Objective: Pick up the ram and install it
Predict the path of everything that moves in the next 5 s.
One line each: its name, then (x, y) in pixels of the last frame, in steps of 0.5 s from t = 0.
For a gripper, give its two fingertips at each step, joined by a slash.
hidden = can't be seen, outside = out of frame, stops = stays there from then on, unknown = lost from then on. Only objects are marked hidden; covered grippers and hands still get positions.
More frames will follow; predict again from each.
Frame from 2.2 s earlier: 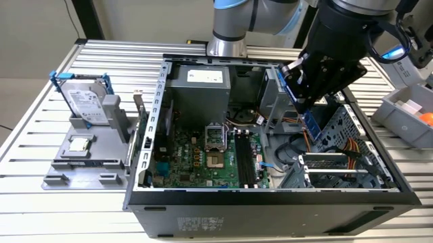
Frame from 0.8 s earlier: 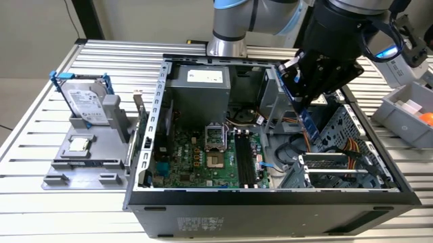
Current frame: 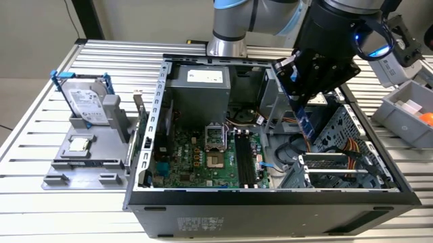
blue RAM stick: (297, 106) (295, 105) (293, 105) (293, 105) (293, 105) (292, 105) (291, 107) stops
gripper: (296, 107)/(296, 107) (294, 106)/(294, 106) (292, 106)/(292, 106) (292, 106)/(292, 106) (292, 106)/(292, 106) (291, 106)/(291, 106) (290, 107)/(290, 107) (289, 109)/(289, 109) stops

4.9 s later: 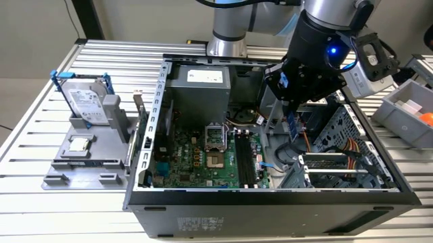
blue RAM stick: (289, 109) (288, 109) (288, 109) (287, 109) (285, 110) (283, 112) (282, 113) (282, 114) (281, 115) stops
gripper: (288, 112)/(288, 112) (288, 112)/(288, 112) (287, 113)/(287, 113) (286, 113)/(286, 113) (285, 113)/(285, 113) (283, 115)/(283, 115) (282, 117)/(282, 117) (281, 118)/(281, 118) (280, 118)/(280, 118) (278, 119)/(278, 119) (277, 120)/(277, 120)

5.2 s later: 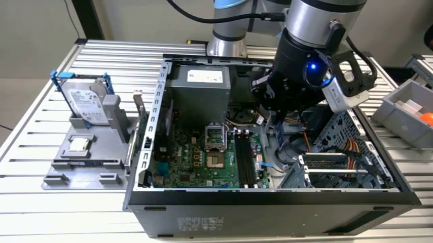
blue RAM stick: (279, 117) (277, 119) (277, 121) (276, 123) (275, 124) (274, 126) (273, 127) (272, 129) (271, 130) (270, 131) (268, 132)
gripper: (276, 121)/(276, 121) (275, 123)/(275, 123) (274, 125)/(274, 125) (273, 127)/(273, 127) (273, 128)/(273, 128) (272, 130)/(272, 130) (271, 132)/(271, 132) (270, 133)/(270, 133) (269, 135)/(269, 135) stops

